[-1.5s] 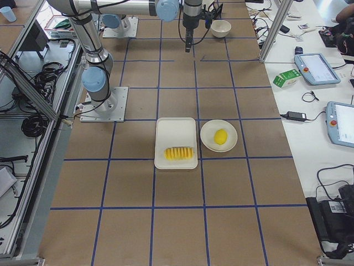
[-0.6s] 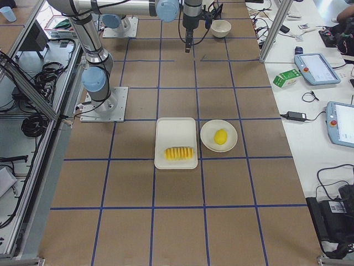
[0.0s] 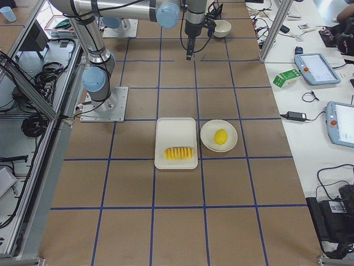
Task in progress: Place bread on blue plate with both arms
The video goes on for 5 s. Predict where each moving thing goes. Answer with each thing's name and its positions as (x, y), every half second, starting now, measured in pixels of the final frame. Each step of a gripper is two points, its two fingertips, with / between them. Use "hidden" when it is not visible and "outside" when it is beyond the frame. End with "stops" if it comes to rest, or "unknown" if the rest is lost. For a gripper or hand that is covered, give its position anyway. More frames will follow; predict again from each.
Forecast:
yellow ridged bread: (179, 153) (179, 153) (179, 153) (179, 153) (179, 153) (179, 153) (180, 144) (182, 132) (184, 118) (190, 95) (195, 72)
right gripper: (189, 60)/(189, 57) (190, 90)/(190, 86) (190, 119)/(190, 115) (191, 148)/(191, 143) (189, 153)/(189, 147) (186, 157)/(186, 151) (187, 149)/(187, 142) (189, 136)/(189, 131) (191, 120)/(191, 116) (196, 97)/(196, 93) (201, 73)/(201, 70)

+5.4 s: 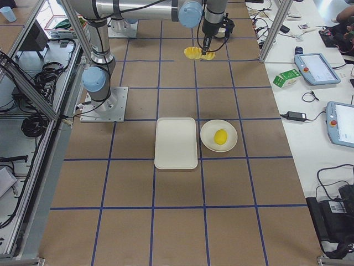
yellow ridged bread: (199, 54) (199, 49) (199, 45) (198, 46) (198, 48) (197, 49) (197, 50) (195, 50) (193, 50) (191, 51) (188, 55)
blue plate: hidden hidden hidden hidden (189, 34) (187, 52) (187, 58) stops
right gripper: (204, 55)/(204, 52) (204, 50)/(204, 47) (203, 46)/(203, 43) (202, 47)/(202, 44) (202, 48)/(202, 46) (201, 50)/(201, 47) (201, 51)/(201, 49) (199, 51)/(199, 48) (197, 51)/(197, 49) (194, 52)/(194, 50) (191, 55)/(191, 53)
left gripper: outside outside outside outside (186, 27)/(186, 25) (185, 44)/(185, 42) (184, 47)/(183, 44) outside outside outside outside

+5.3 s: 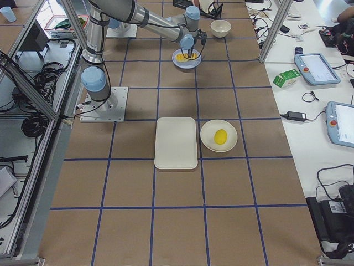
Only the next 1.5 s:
right gripper: (190, 58)/(190, 55) (191, 59)/(191, 54) (193, 55)/(193, 51) (195, 51)/(195, 47)

